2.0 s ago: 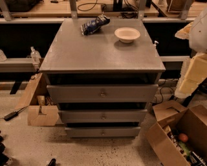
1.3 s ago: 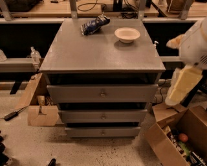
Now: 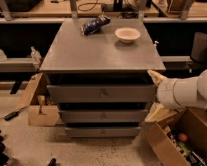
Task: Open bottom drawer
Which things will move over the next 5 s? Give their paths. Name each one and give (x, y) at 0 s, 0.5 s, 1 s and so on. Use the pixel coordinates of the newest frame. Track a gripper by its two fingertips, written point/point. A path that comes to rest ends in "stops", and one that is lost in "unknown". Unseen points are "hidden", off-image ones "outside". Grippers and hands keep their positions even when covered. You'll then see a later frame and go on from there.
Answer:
white gripper with yellow fingers: (148, 71)/(146, 121) (148, 78)/(145, 126) (147, 96)/(144, 139) (148, 104)/(145, 143) (145, 110)/(143, 147) (142, 116)/(140, 151) (139, 123)/(138, 156) (136, 124)/(136, 156) (135, 124)/(135, 156) (129, 128)/(130, 158) (125, 129)/(126, 158)

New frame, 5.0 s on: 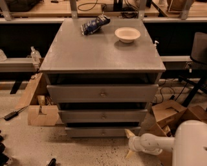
white gripper with yellow fingers: (125, 129)/(126, 158) (124, 128)/(125, 156) (124, 125)/(126, 153) (124, 124)/(127, 151) (123, 124)/(126, 150) (121, 123)/(125, 149) (116, 124)/(120, 149) (113, 124)/(117, 149) stops

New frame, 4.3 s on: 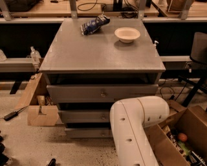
white gripper with yellow fingers: (112, 125)/(116, 150) (112, 125)/(116, 150) (112, 125)/(116, 150) (112, 125)/(116, 150) (112, 125)/(116, 150) (111, 125)/(115, 150) (107, 125)/(112, 149) (107, 125)/(112, 149) (105, 126)/(108, 149) (101, 126)/(103, 149) (100, 126)/(102, 149)

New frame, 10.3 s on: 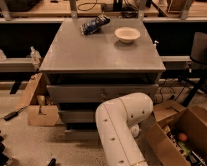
white gripper with yellow fingers: (100, 127)/(102, 149) (100, 127)/(101, 149) (100, 128)/(101, 150) (100, 129)/(101, 151) (100, 130)/(101, 151) (100, 131)/(101, 152) (100, 132)/(101, 152) (100, 133)/(101, 154) (99, 135)/(100, 156) stops

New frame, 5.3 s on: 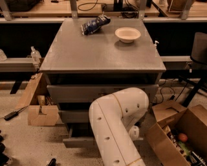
white gripper with yellow fingers: (99, 136)/(100, 157) (99, 138)/(100, 159) (99, 138)/(100, 159) (99, 139)/(100, 160) (100, 140)/(101, 161) (101, 142)/(102, 162) stops

